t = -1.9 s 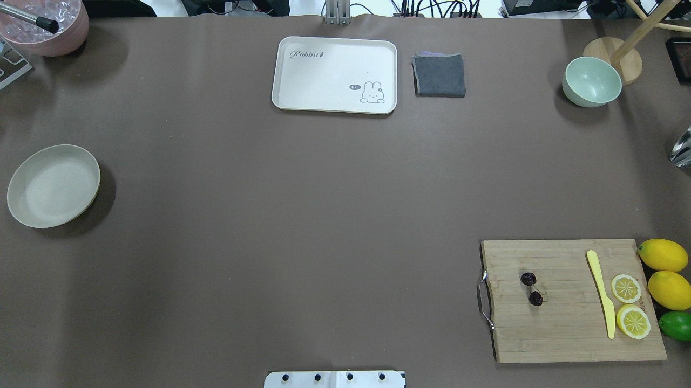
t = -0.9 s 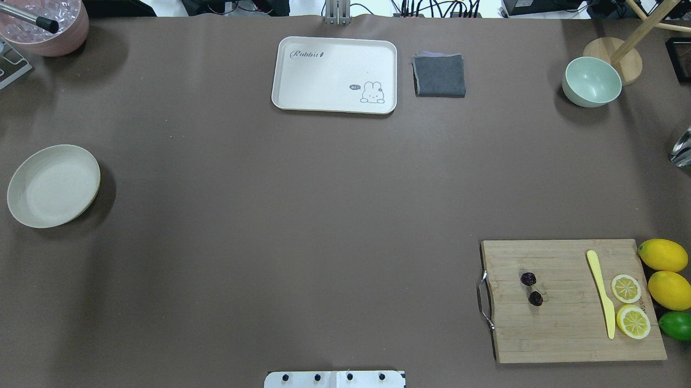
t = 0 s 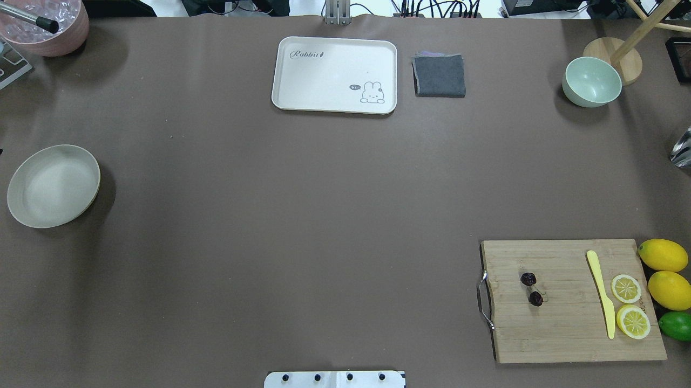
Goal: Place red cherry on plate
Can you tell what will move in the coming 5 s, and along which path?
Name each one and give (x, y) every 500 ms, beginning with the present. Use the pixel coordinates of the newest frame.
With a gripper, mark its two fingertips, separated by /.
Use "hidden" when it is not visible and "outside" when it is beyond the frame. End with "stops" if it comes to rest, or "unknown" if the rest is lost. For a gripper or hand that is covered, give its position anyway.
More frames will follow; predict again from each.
cream round plate: (54, 186) (54, 186) (54, 186) (57, 191) (57, 197) (55, 199) (82, 175) (175, 112) (259, 137) (319, 182) (324, 187)
robot's left gripper: outside/(11, 169) outside/(16, 177) (20, 188)/(42, 192) (28, 193)/(45, 196) (34, 200)/(35, 200) (36, 197)/(37, 197) (44, 143)/(45, 143) (116, 103)/(118, 102) (240, 172)/(242, 171) (277, 200)/(278, 200) (282, 201)/(284, 201)

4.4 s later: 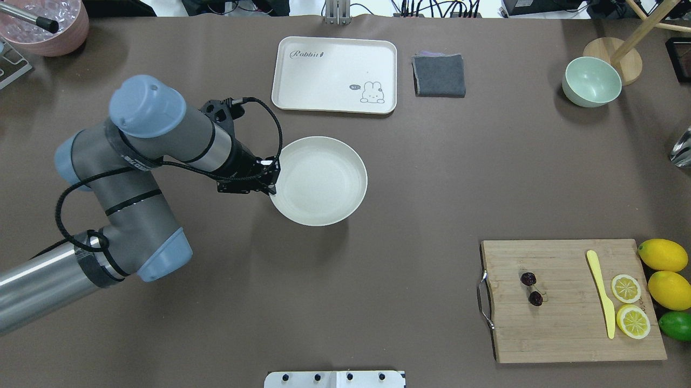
robot's left gripper: (272, 197)/(274, 196) (282, 202)/(283, 201) (282, 200)/(284, 200) (277, 199)/(289, 197) (190, 177)/(223, 168) (40, 154)/(71, 149) outside/(21, 135) outside/(16, 129) outside stops
robot's right gripper: outside outside outside outside outside outside (672, 108)/outside (587, 174)/(640, 174) (560, 241)/(611, 240) (558, 266)/(603, 264) (540, 278)/(583, 277)

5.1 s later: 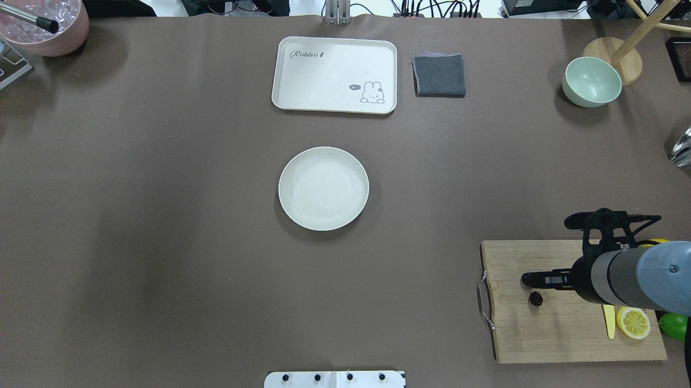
pair of dark red cherries: (532, 289) (532, 289) (532, 289) (532, 289) (532, 289) (533, 289) (544, 277) (538, 232) (510, 174) (489, 131) hidden
robot's right gripper: (538, 279)/(580, 278) (531, 283)/(567, 283) (529, 287)/(552, 286) (527, 290)/(549, 289) (529, 290)/(548, 290) (535, 291)/(539, 291) (540, 282)/(541, 282) (577, 219)/(579, 220) (559, 141)/(561, 141) (465, 130)/(467, 130) (383, 162)/(385, 162)

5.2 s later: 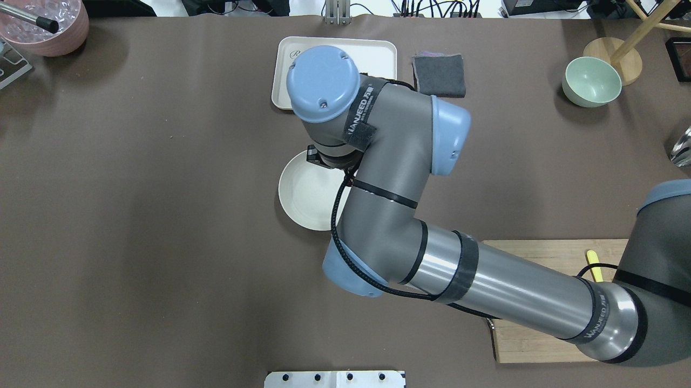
robot's right gripper: (352, 169)/(354, 169) (329, 171)/(331, 171) (324, 179)/(326, 179) (321, 186)/(324, 186) (302, 183)/(335, 186) (344, 158)/(389, 161) (498, 125)/(547, 120) (653, 114)/outside outside outside outside

